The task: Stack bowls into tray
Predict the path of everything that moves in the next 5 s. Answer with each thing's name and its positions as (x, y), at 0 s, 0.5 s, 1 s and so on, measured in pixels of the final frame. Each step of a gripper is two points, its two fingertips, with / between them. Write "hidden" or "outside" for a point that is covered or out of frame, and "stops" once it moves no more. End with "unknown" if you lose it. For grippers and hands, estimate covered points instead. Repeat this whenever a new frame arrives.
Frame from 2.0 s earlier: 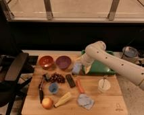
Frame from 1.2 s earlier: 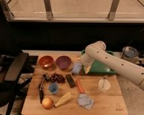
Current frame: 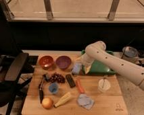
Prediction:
red bowl: (46, 62) (46, 62) (46, 62) (46, 62) (46, 62) (46, 62) (46, 62) (46, 62) (47, 61) (49, 58) (51, 55)
robot's right gripper: (85, 73)/(75, 63) (85, 71)/(75, 62) (74, 69)/(62, 61) (65, 69)/(52, 62) (65, 69)/(52, 62) (56, 67)/(44, 60) (51, 68)/(41, 60) (52, 70)/(43, 62) (49, 69)/(45, 66) (46, 63)/(45, 62) (53, 60)/(52, 60)

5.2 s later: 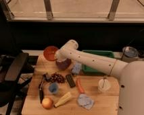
red bowl: (51, 54) (56, 57) (61, 61) (63, 62) (63, 62) (63, 62) (60, 62) (59, 57) (63, 48) (72, 47) (77, 46)
purple bowl: (64, 63) (64, 63) (63, 63) (63, 63) (63, 63) (63, 63) (60, 63) (59, 57) (63, 49) (72, 47) (77, 47)
robot's right gripper: (57, 61)/(56, 60) (65, 67)/(59, 60) (68, 69)/(61, 60) (68, 70)/(61, 61) (67, 71)/(60, 62) (68, 72)/(61, 63) (64, 69)/(62, 66) (63, 65)/(61, 62) (68, 57)/(66, 54) (81, 56)/(79, 52) (81, 56)/(79, 53)

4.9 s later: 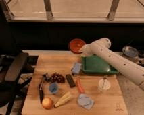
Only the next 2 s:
red bowl: (77, 46) (83, 45) (94, 47) (97, 52) (95, 57)
purple bowl: (77, 47) (83, 46) (94, 47) (97, 52) (95, 58)
robot's right gripper: (81, 56)/(79, 52) (85, 54)/(83, 51) (97, 55)/(97, 52) (100, 61)/(99, 58) (96, 67)/(95, 61)

